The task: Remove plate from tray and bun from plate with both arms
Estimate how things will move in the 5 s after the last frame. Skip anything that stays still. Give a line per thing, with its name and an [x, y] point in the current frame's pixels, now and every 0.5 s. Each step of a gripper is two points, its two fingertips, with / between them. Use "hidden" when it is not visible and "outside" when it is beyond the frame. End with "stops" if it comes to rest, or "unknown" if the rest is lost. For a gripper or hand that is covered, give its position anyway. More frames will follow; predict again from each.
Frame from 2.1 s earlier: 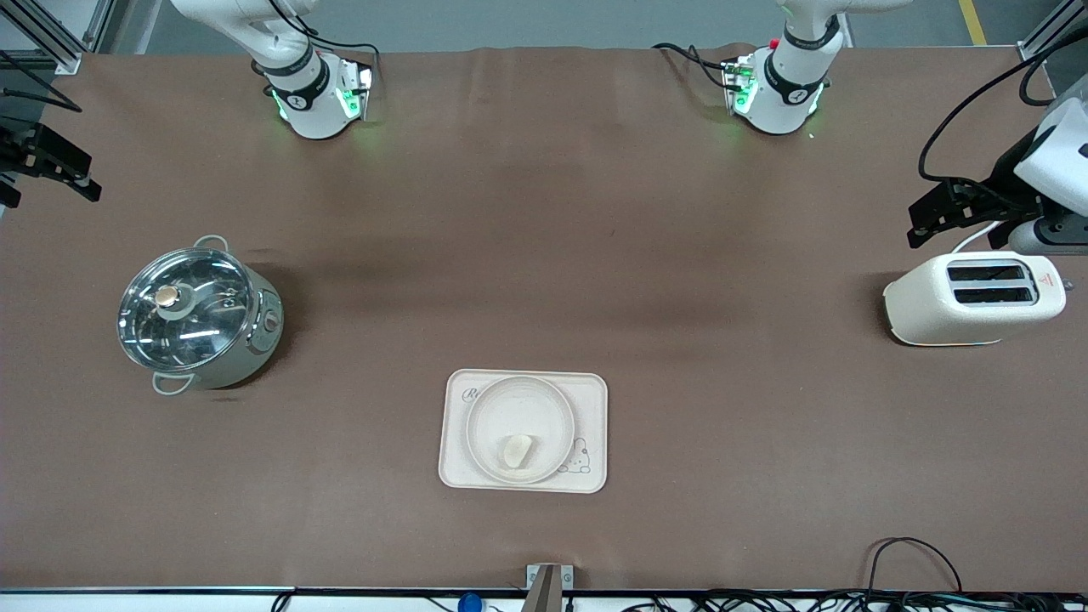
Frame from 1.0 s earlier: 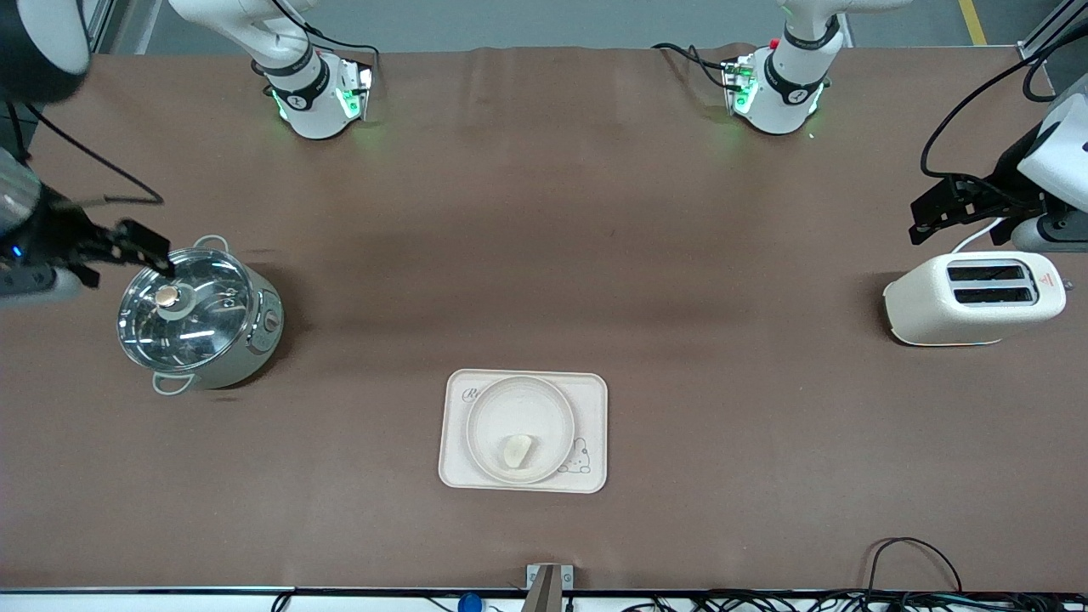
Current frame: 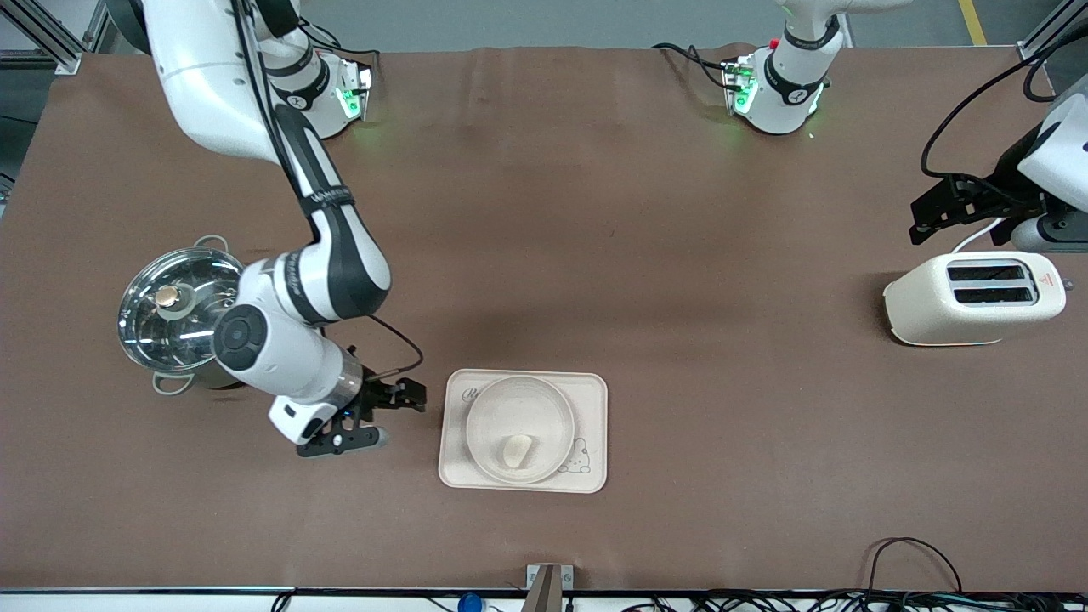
round cream plate: [520, 428] [520, 428] [520, 428] [520, 428] [520, 428] [520, 428] [519, 419] [531, 373] [548, 316] [557, 292] [558, 292]
small pale bun: [517, 450] [517, 450] [517, 450] [517, 450] [517, 450] [517, 450] [516, 442] [529, 396] [549, 337] [559, 311] [561, 311]
robot's right gripper: [376, 417]/[423, 408] [431, 423]/[472, 419] [464, 423]/[489, 421] [468, 429]/[482, 429] [469, 430]/[476, 430] [471, 431]/[473, 431] [470, 431]/[472, 431] [475, 392]/[477, 392] [500, 321]/[502, 320] [509, 307]/[513, 305] [481, 325]/[510, 315]

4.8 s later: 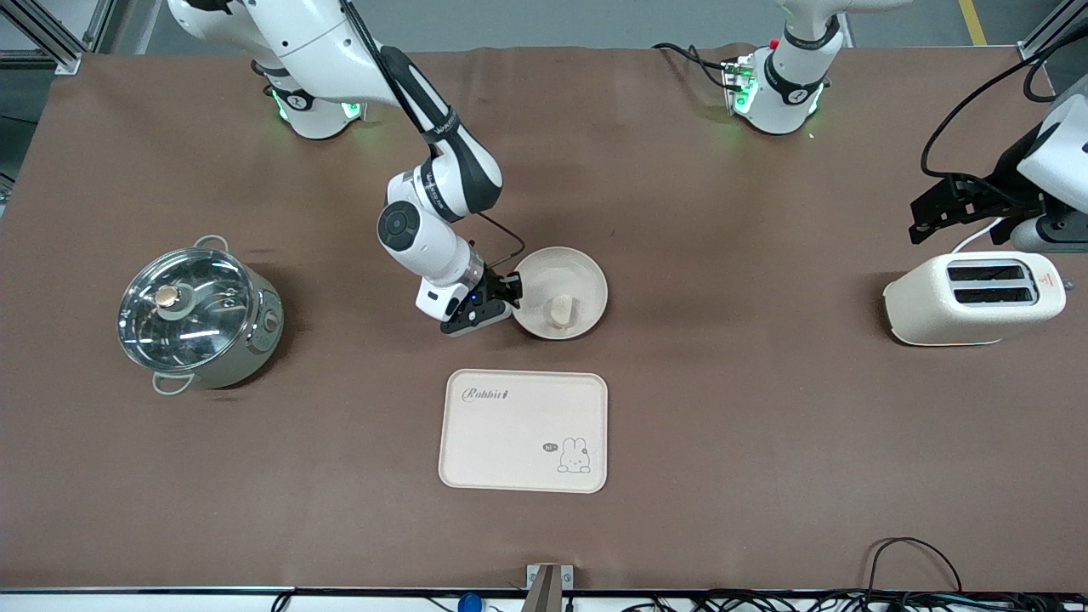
small pale bun: [561, 311] [561, 311] [561, 311] hidden hidden hidden hidden hidden [740, 377] [732, 384] [729, 384]
robot's left gripper: [915, 238]/[990, 238] [864, 233]/[934, 235] [634, 296]/[690, 294] [551, 322]/[597, 314] [536, 318]/[578, 309] [553, 312]/[566, 309] [596, 321]/[600, 320] [730, 367]/[734, 367] [737, 372]/[764, 371] [752, 397]/[800, 393] [792, 364]/[852, 359]
robot's right gripper: [502, 311]/[517, 305] [418, 363]/[458, 355] [377, 378]/[417, 367] [372, 382]/[412, 372] [365, 387]/[405, 376] [363, 388]/[403, 377] [358, 390]/[398, 378] [347, 395]/[387, 382] [326, 402]/[366, 389] [303, 403]/[344, 391] [249, 389]/[299, 381]

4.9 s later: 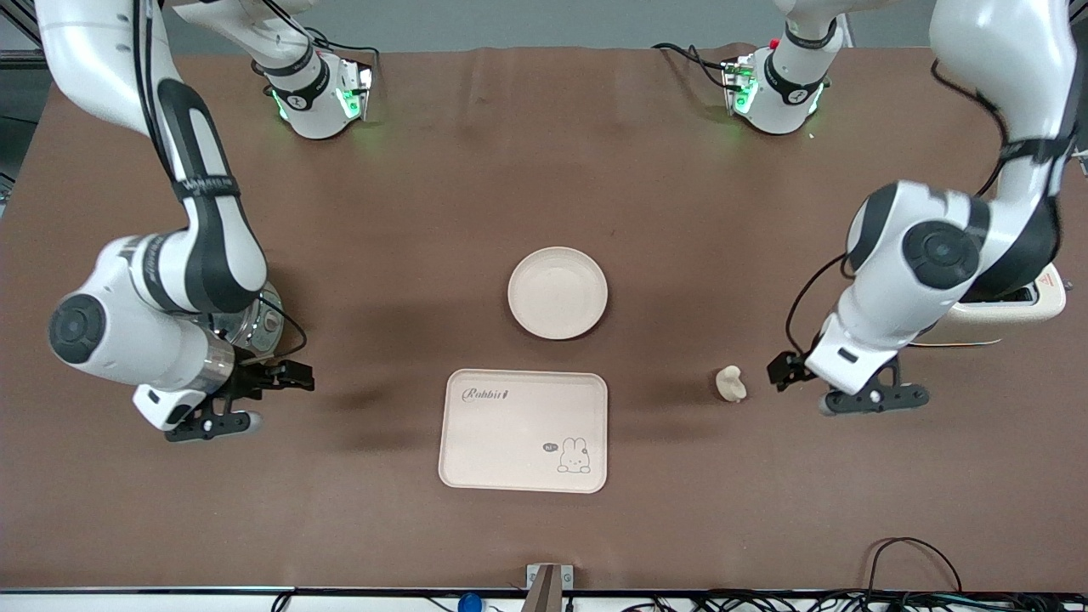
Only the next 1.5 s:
robot's left gripper: [782, 384]/[839, 380] [904, 297]/[978, 301] [940, 220]/[1018, 221] [918, 212]/[993, 214]
robot's right gripper: [260, 393]/[308, 385] [187, 356]/[243, 348] [71, 251]/[140, 244] [43, 194]/[116, 190]

